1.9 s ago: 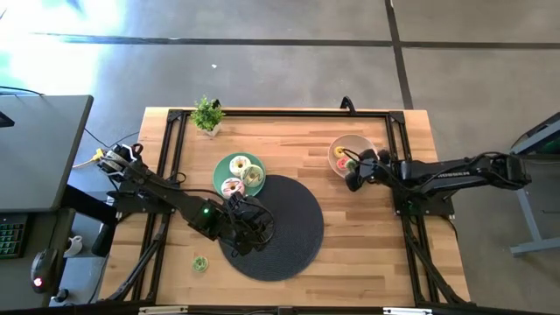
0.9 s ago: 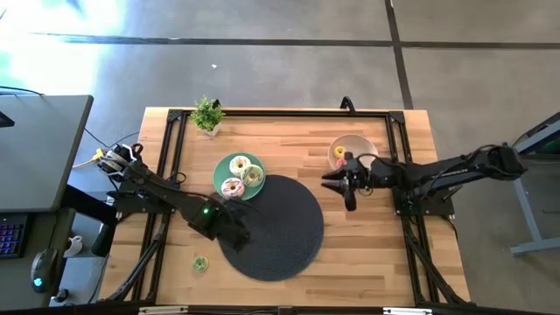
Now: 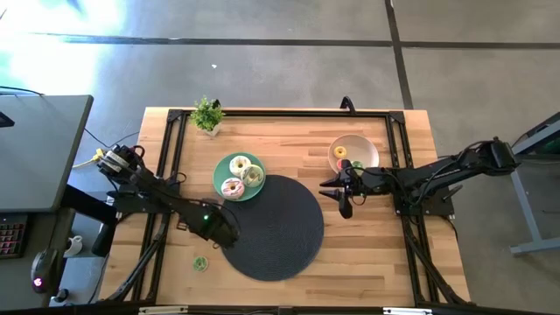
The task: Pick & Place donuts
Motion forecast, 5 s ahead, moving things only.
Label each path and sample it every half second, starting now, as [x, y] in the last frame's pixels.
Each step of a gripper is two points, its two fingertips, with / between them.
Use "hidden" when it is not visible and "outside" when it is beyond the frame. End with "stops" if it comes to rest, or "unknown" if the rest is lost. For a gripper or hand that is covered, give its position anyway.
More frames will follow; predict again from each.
small pink donut: hidden hidden [246, 215] [287, 215] [320, 216] [320, 218] [320, 217] [322, 216] [323, 217] [323, 197] [348, 153]
robot's left gripper: [205, 227]/[214, 229] [204, 226]/[205, 226] [246, 221]/[246, 221] [303, 220]/[303, 220] [314, 221]/[314, 221] [318, 217]/[318, 217] [317, 217]/[317, 217] [318, 215]/[318, 215] [319, 214]/[319, 214] [313, 204]/[314, 211] [311, 203]/[312, 211]
robot's right gripper: [320, 192]/[320, 186] [320, 192]/[320, 186] [319, 198]/[318, 191] [326, 216]/[322, 209] [326, 216]/[322, 209] [327, 218]/[323, 211] [327, 217]/[323, 210] [328, 220]/[324, 213] [327, 217]/[325, 215] [323, 206]/[323, 205] [352, 148]/[352, 148]

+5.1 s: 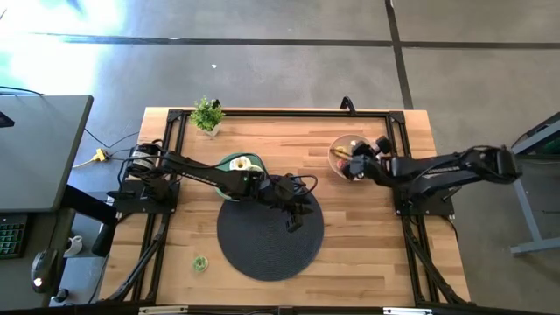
robot's left gripper: [311, 203]/[312, 211] [311, 203]/[312, 211] [296, 207]/[298, 214] [248, 227]/[253, 233] [221, 259]/[228, 263] [203, 269]/[212, 271] [201, 269]/[209, 271] [201, 265]/[206, 266] [203, 264]/[203, 264] [198, 264]/[204, 268] [205, 259]/[210, 263]
robot's right gripper: [355, 147]/[355, 146] [357, 147]/[361, 144] [345, 152]/[349, 148] [325, 158]/[328, 153] [324, 162]/[326, 156] [323, 163]/[325, 158] [321, 158]/[323, 152] [319, 166]/[320, 159] [327, 195]/[324, 188] stops

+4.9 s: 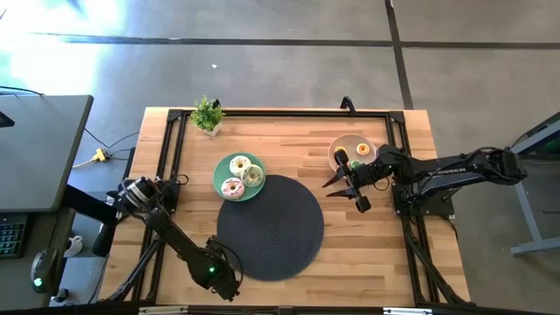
small pale green donut: hidden [277, 226] [309, 220] [325, 222] [325, 224] [327, 219] [327, 216] [336, 167] [344, 143] [349, 145] [344, 150]
dark round placemat: [270, 227] [288, 205] [297, 194] stops
robot's left gripper: [203, 260]/[210, 264] [260, 239]/[261, 239] [318, 220]/[318, 220] [325, 228]/[325, 228] [325, 224]/[325, 224] [326, 219]/[326, 219] [326, 212]/[326, 215] [321, 193]/[325, 204] stops
robot's right gripper: [327, 195]/[324, 187] [329, 210]/[325, 203] [332, 221]/[328, 214] [332, 222]/[328, 215] [331, 221]/[327, 214] [332, 222]/[327, 216] [329, 218]/[329, 218] [325, 172]/[325, 172] [349, 139]/[349, 139] [348, 146]/[351, 143] [346, 149]/[350, 143]

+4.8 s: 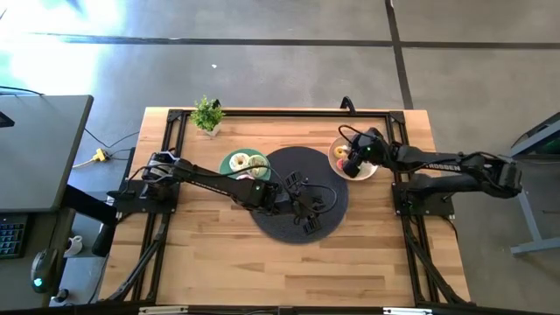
robot's left gripper: [320, 194]/[325, 205] [319, 194]/[324, 205] [277, 170]/[283, 182] [225, 146]/[232, 157] [216, 164]/[221, 173] [222, 176]/[225, 184] stops
robot's right gripper: [345, 151]/[349, 146] [348, 147]/[353, 141] [359, 143]/[362, 136] [377, 153]/[378, 146] [378, 157]/[379, 149] [363, 166]/[363, 158] [355, 175]/[355, 167] stops

